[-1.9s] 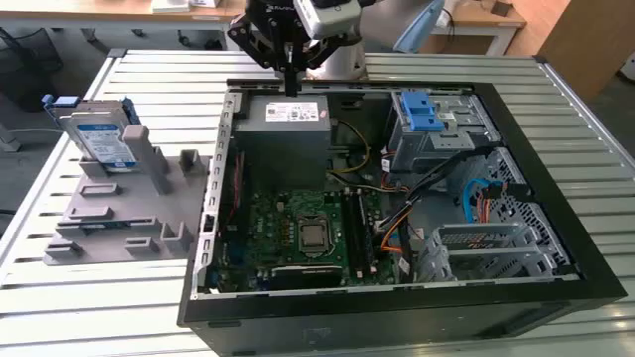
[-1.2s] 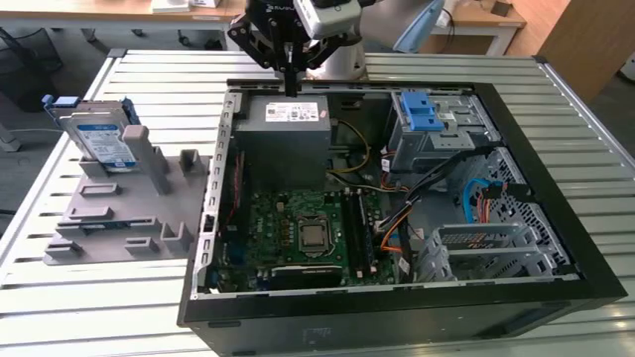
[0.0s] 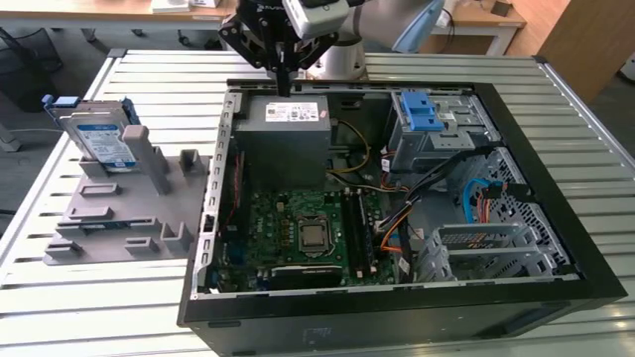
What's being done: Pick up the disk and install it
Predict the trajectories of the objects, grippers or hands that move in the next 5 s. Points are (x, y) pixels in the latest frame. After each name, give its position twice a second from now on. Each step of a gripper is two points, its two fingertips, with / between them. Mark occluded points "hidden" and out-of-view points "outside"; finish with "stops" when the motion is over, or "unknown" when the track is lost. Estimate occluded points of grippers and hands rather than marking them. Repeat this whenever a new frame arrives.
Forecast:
gripper: (285, 93)/(285, 93) (279, 93)/(279, 93) (273, 93)/(273, 93) (267, 93)/(267, 93) (262, 93)/(262, 93) (258, 93)/(258, 93) (253, 92)/(252, 92) (247, 91)/(246, 91) (238, 89)/(238, 89) (229, 87)/(229, 87) (223, 86)/(223, 86)

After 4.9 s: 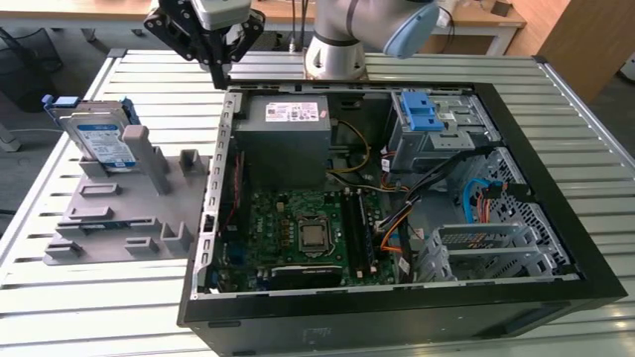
gripper: (224, 86)/(223, 86) (223, 86)/(223, 86) (221, 86)/(221, 86) (219, 86)/(218, 86) (215, 85)/(215, 85) (213, 85)/(212, 85) (209, 84)/(208, 84) (202, 81)/(201, 81) (194, 80)/(193, 80) (182, 80)/(181, 80) (171, 80)/(170, 80)

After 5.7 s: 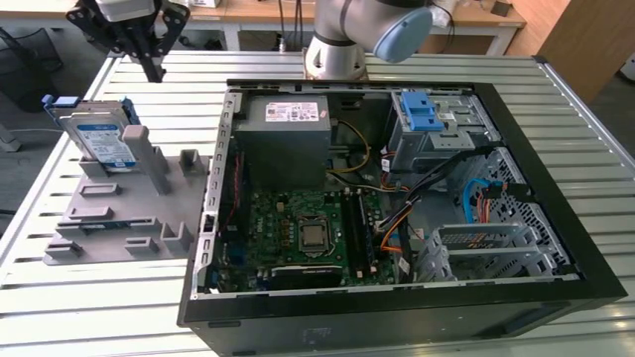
gripper: (158, 80)/(157, 80) (141, 80)/(141, 80) (126, 81)/(125, 81) (124, 81)/(123, 81) (119, 81)/(118, 81) (107, 81)/(107, 81) (95, 81)/(94, 81) (81, 82)/(81, 82) (66, 83)/(65, 83) (56, 83)/(56, 83) (54, 83)/(54, 83)

